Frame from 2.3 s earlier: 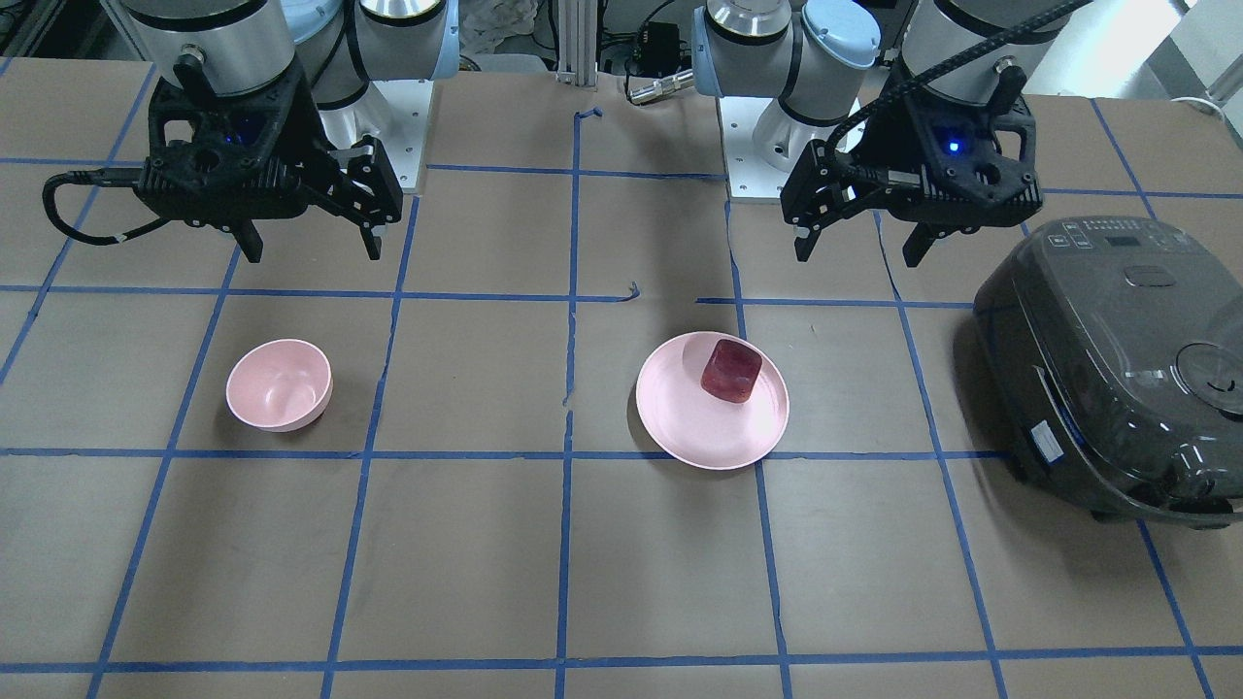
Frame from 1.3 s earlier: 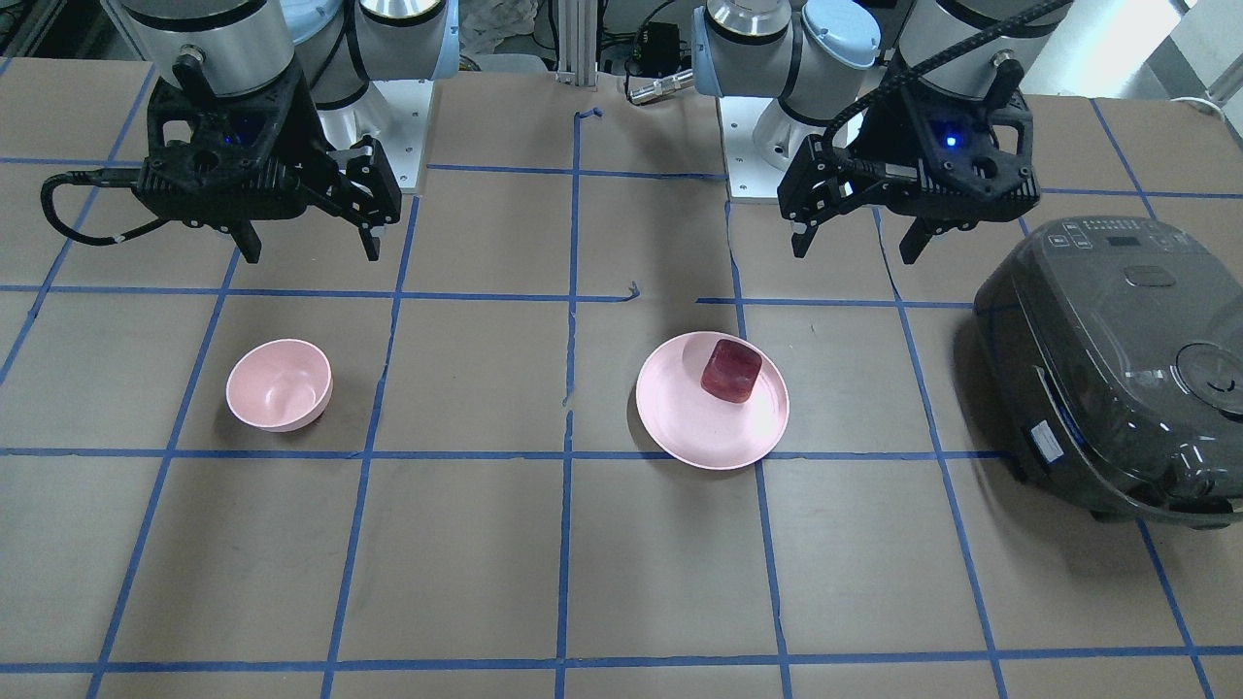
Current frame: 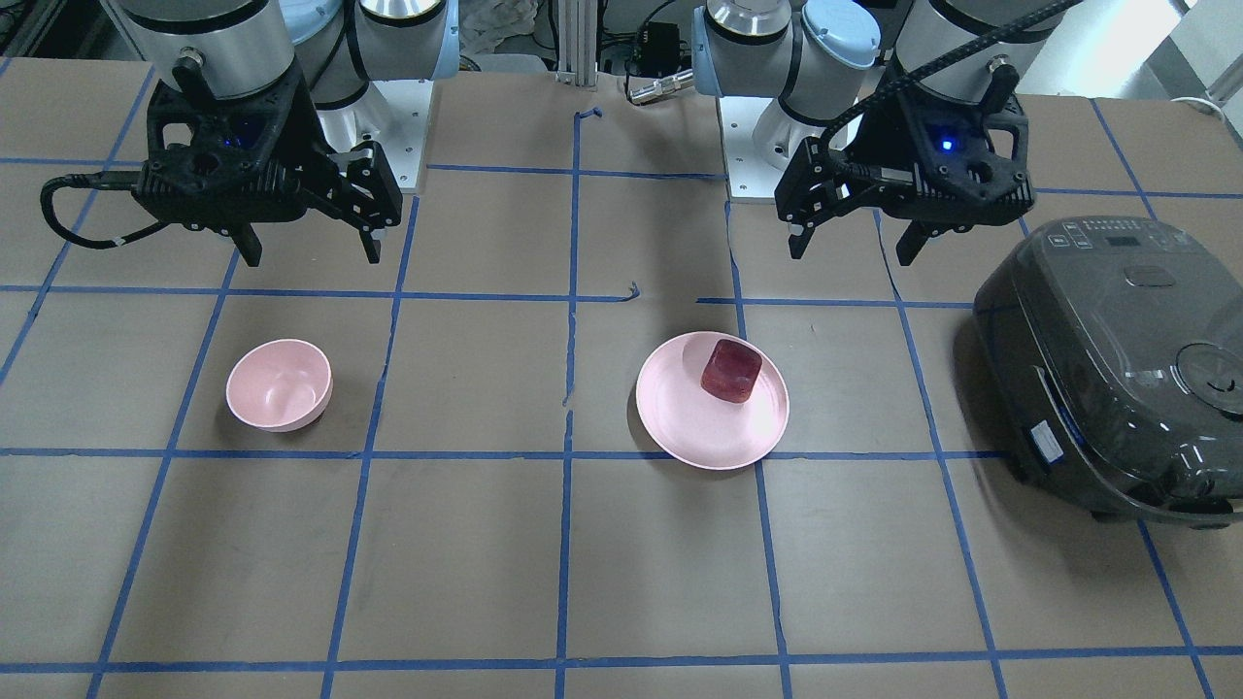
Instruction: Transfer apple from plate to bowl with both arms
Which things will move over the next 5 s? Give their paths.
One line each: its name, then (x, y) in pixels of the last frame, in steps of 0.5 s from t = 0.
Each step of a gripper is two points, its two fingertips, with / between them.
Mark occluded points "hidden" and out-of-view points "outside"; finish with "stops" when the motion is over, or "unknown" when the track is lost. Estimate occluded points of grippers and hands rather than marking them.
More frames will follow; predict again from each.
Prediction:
small pink bowl: (278, 384) (278, 384) (278, 384) (278, 384) (278, 384) (278, 384) (288, 384) (340, 384) (391, 384) (431, 382) (462, 377)
robot's left gripper: (898, 259)/(800, 255) (896, 260)/(798, 257) (874, 266)/(779, 263) (823, 333)/(738, 329) (770, 357)/(698, 351) (767, 366)/(699, 361) (761, 378)/(695, 373) (759, 378)/(695, 373) (753, 381)/(701, 375) (754, 384)/(705, 378) (747, 387)/(695, 381)
robot's right gripper: (372, 257)/(264, 259) (371, 258)/(264, 261) (364, 259)/(257, 261) (284, 287)/(184, 284) (250, 334)/(168, 336) (264, 373)/(196, 377) (257, 380)/(234, 382) (237, 390)/(234, 390) (317, 396)/(314, 396) (416, 377)/(413, 377) (428, 379)/(411, 380)

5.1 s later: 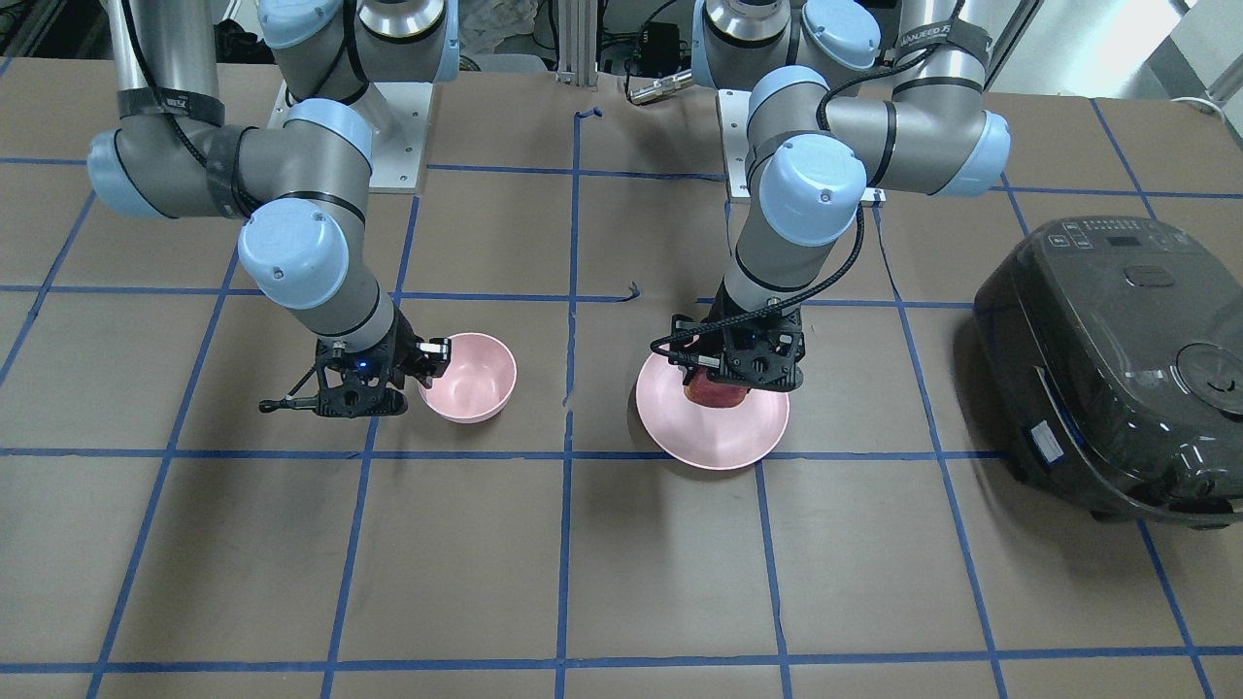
dark red apple: (717, 381) (650, 381) (584, 382) (513, 380) (474, 378) stops
robot's left gripper: (744, 388)/(692, 382) (719, 396)/(665, 390) (644, 394)/(591, 391) (539, 382)/(485, 382) (498, 382)/(446, 386) (498, 389)/(448, 393) (509, 387)/(437, 387) (559, 385)/(485, 374) (696, 362)/(617, 346) (850, 315)/(761, 311) (907, 303)/(814, 305)
robot's right gripper: (427, 380)/(401, 381) (404, 348)/(322, 350) (364, 268)/(263, 269) (357, 256)/(252, 256) stops

